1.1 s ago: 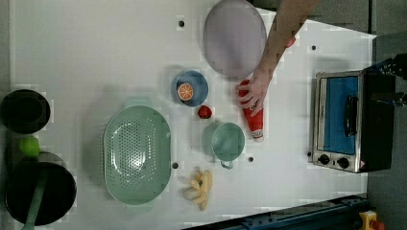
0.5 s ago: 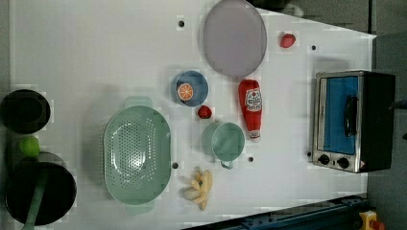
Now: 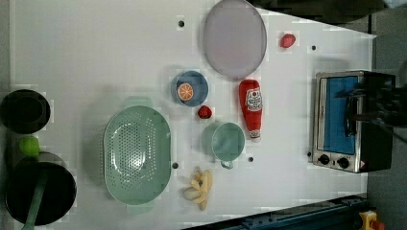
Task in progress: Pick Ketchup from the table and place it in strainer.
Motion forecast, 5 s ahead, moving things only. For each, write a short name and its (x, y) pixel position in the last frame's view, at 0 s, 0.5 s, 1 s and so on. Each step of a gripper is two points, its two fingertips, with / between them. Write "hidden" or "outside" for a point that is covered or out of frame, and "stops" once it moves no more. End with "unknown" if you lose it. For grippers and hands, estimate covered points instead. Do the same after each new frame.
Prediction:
red ketchup bottle: (251, 107) (251, 107) (251, 107) (251, 107) (251, 106) (249, 103) (260, 101) (282, 100) (251, 113) (216, 126) (156, 130)
black robot gripper: (335, 95)/(353, 118) (284, 107)/(288, 104) (268, 103)/(268, 102) (245, 118)/(251, 117) (238, 121)/(252, 120) (239, 116)/(249, 116) (254, 114)/(262, 114) (282, 113)/(290, 114) (247, 128)/(255, 130) (209, 144)/(217, 147) (151, 156)/(156, 157)

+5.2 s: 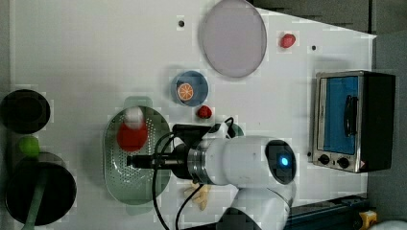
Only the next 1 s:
red ketchup bottle: (132, 132) (131, 127) (130, 123)
black robot gripper: (127, 161)/(132, 161) (171, 142)/(178, 140) (211, 124)/(219, 121)

